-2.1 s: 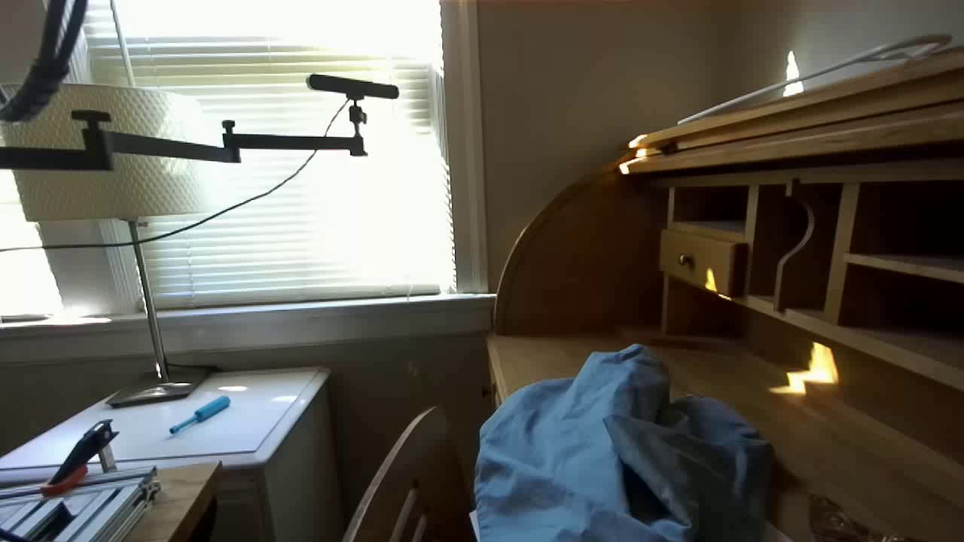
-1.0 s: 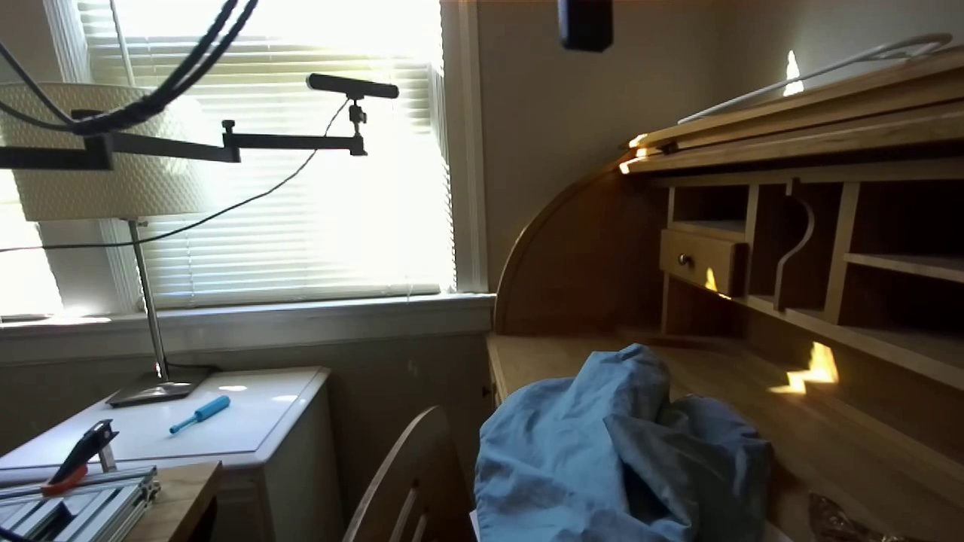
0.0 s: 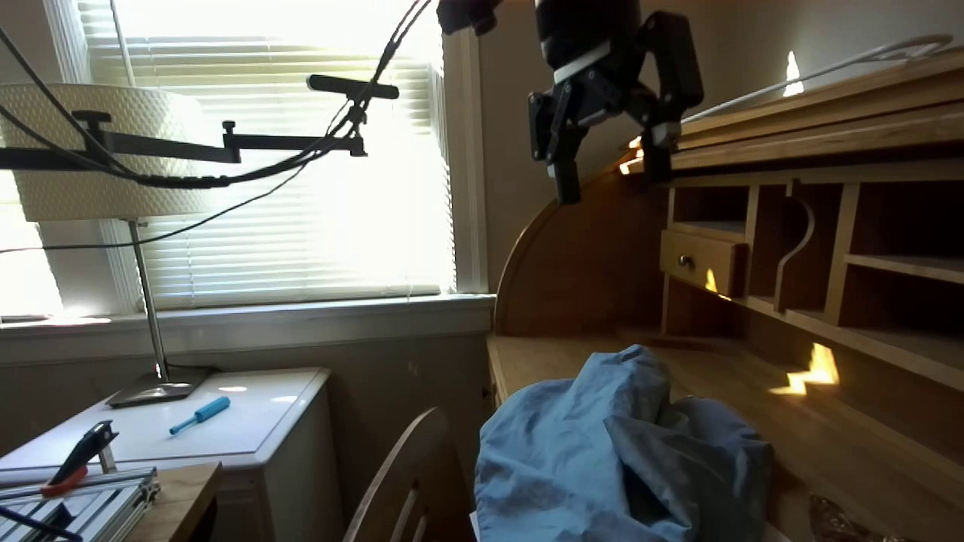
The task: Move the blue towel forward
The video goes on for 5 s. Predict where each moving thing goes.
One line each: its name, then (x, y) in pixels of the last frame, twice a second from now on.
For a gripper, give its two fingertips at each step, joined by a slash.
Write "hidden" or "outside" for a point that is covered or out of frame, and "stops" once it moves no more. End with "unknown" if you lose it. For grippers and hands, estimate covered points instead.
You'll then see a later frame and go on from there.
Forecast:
blue towel: (615, 458) (615, 458) (615, 458) (615, 458) (615, 458) (615, 458) (615, 458) (616, 458) (616, 458) (623, 465) (632, 471)
gripper: (661, 183)/(577, 204) (626, 258)/(556, 263) (618, 290)/(552, 288) (617, 323)/(554, 314) (632, 380)/(573, 362) (644, 400)/(584, 381) (641, 430)/(593, 411) (645, 444)/(627, 437) (660, 453)/(659, 453) outside outside

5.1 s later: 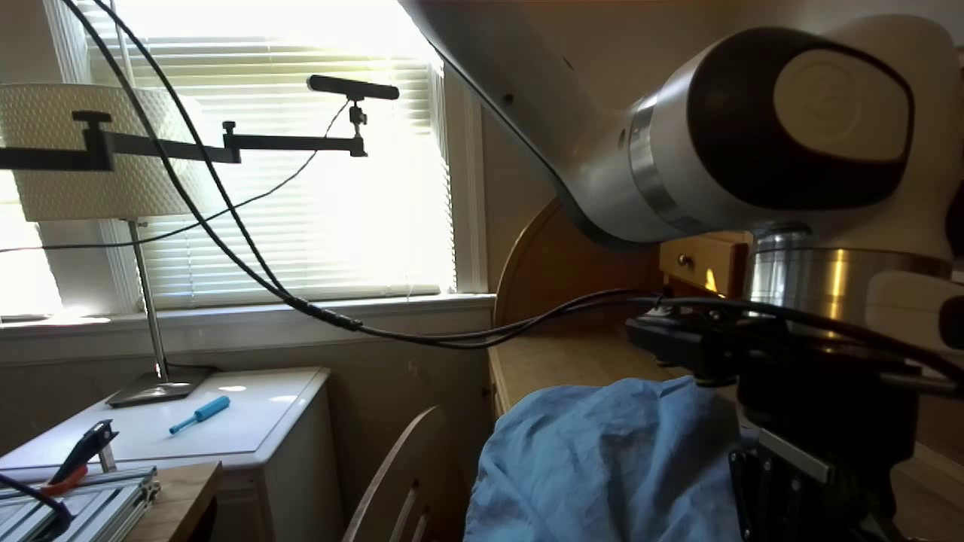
blue towel: (634, 473) (634, 473) (634, 473) (634, 473) (634, 473) (634, 473) (635, 473) (639, 476) (655, 477) (683, 477) (717, 474)
gripper: outside (794, 512)/(736, 468) (727, 395)/(665, 359) (641, 426)/(603, 380) (622, 445)/(587, 398) (617, 456)/(579, 413) (619, 474)/(580, 429) (672, 482)/(624, 436) (682, 474)/(652, 447) (713, 463)/(710, 460) (770, 457)/(768, 456)

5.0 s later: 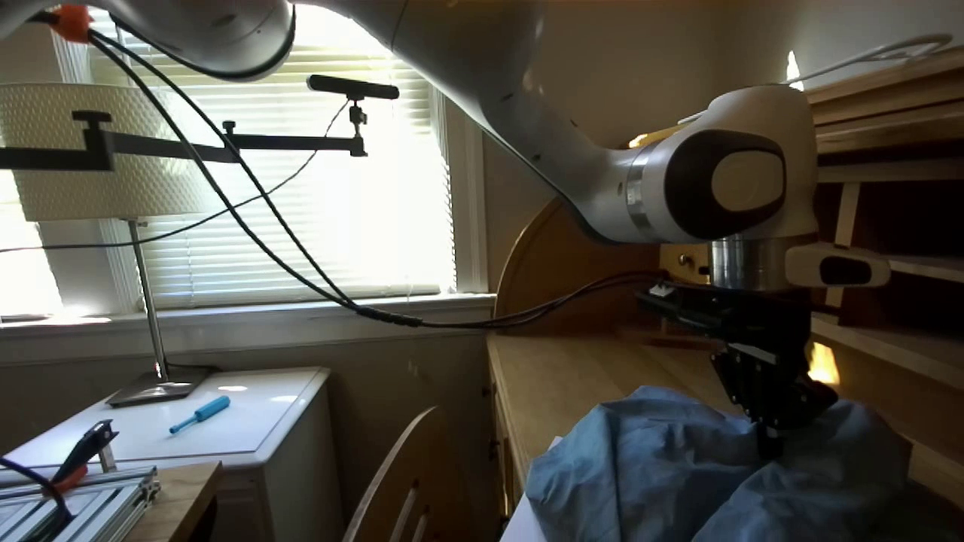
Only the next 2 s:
gripper: (770, 457)/(768, 456) (802, 459)/(772, 441) (757, 399)/(692, 369) (680, 297)/(611, 281) (624, 257)/(568, 250)

